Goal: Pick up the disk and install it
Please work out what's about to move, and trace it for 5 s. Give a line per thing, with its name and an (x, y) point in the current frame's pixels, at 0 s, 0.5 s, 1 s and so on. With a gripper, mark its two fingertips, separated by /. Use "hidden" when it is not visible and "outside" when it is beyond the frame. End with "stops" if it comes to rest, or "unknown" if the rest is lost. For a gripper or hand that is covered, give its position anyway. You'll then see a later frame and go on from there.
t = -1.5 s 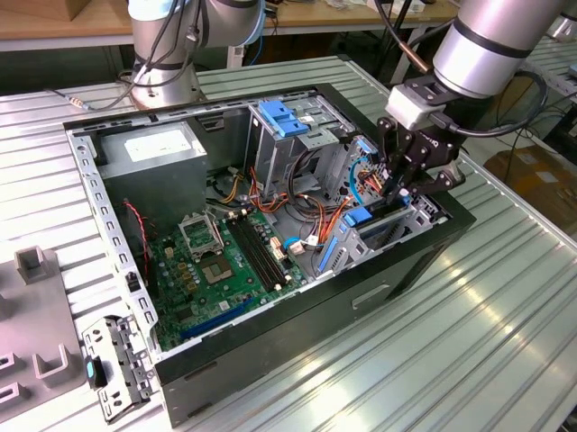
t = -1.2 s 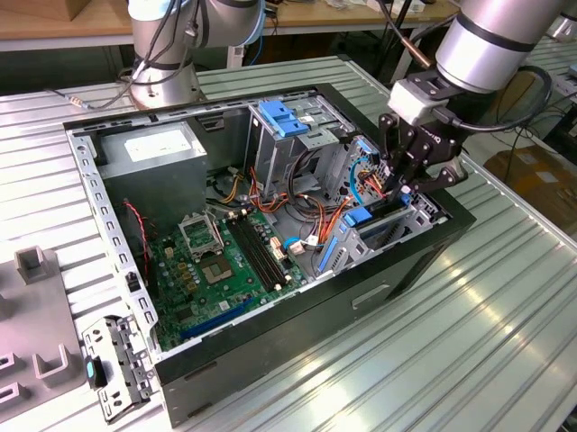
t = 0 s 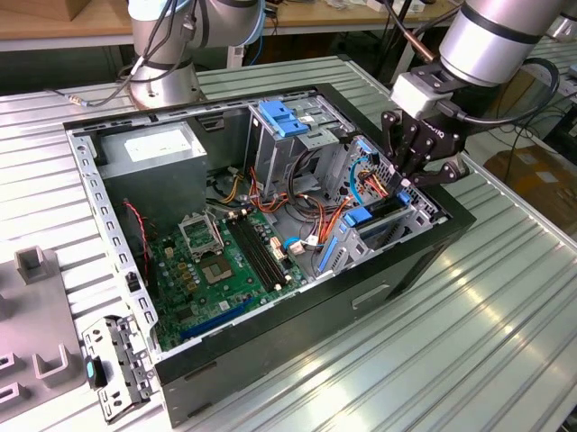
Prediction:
gripper: (394, 189)/(394, 189) (394, 189)/(394, 189) (394, 189)/(394, 189) (394, 188)/(394, 189) (393, 189)/(393, 189) (390, 190)/(390, 190) (394, 183)/(394, 184) (391, 184)/(391, 185) (389, 183)/(389, 184) (390, 177)/(390, 177) (385, 169)/(385, 170)

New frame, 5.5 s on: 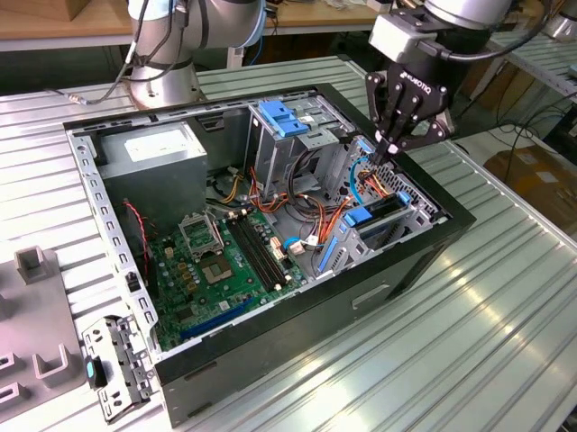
gripper: (381, 158)/(381, 158) (378, 155)/(379, 155) (376, 152)/(377, 153) (373, 151)/(373, 151) (376, 156)/(377, 156) (375, 160)/(387, 166) (372, 163)/(384, 170) (371, 163)/(382, 170) (374, 165)/(378, 167) (374, 166)/(378, 168) (378, 172)/(382, 174)

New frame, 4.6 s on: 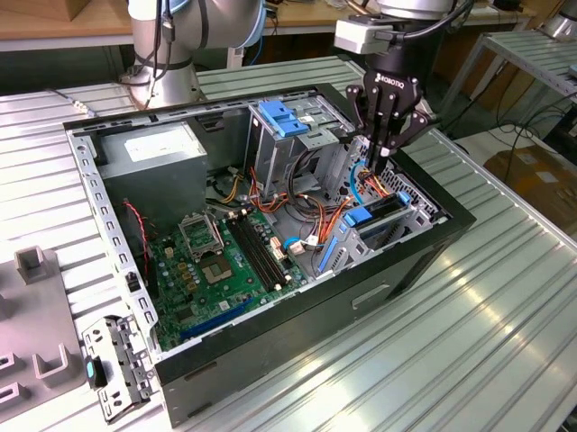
gripper: (375, 166)/(378, 168) (379, 173)/(382, 175) (381, 179)/(384, 182) (382, 182)/(385, 184) (382, 182)/(385, 184) (382, 182)/(385, 184) (379, 183)/(382, 186) (380, 186)/(383, 189) (379, 187)/(382, 189) (380, 189)/(383, 192) (381, 192)/(384, 195)

